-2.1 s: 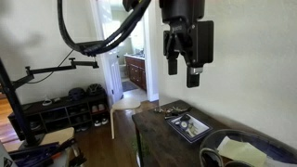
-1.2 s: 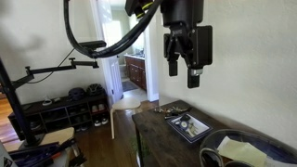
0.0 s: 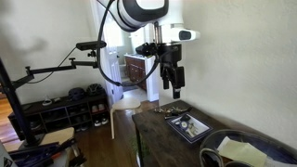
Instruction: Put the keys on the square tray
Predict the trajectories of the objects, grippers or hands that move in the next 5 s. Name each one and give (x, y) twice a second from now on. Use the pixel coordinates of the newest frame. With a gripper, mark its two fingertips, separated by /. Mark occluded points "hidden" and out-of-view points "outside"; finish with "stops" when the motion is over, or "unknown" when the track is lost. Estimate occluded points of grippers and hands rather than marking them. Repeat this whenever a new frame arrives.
gripper: (176, 98)/(167, 89) (173, 97)/(164, 89) (170, 100)/(162, 92) (164, 103)/(157, 94) (164, 103)/(158, 95) (159, 102)/(154, 94) (160, 102)/(154, 95) (159, 106)/(153, 98) (160, 108)/(155, 100) (161, 110)/(156, 102) (161, 111)/(157, 106)

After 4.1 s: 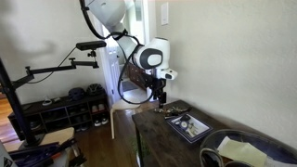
gripper: (161, 108)/(155, 100) (162, 110)/(156, 103) (160, 111)/(157, 107) (159, 109)/(159, 108) (159, 104)/(159, 104) (160, 96)/(159, 96) (157, 101)/(154, 97) (156, 105)/(151, 97) (159, 107)/(154, 99) (164, 111)/(158, 103) (162, 112)/(159, 107)

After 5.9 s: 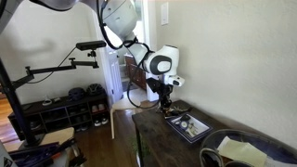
small bunch of metal keys: (162, 110) (164, 106) (166, 103) (169, 100) (177, 100) (184, 108) (185, 114) (184, 116) (184, 118) (184, 120) (185, 123)
gripper: (164, 112)/(162, 110) (165, 107)/(164, 106) (167, 103)/(166, 102) (170, 96)/(170, 95) (180, 95)/(179, 94) (186, 102)/(185, 101) (183, 110)/(183, 109) (181, 117)/(181, 115) (183, 116)/(182, 115) (187, 114)/(186, 113) (187, 118)/(184, 111)

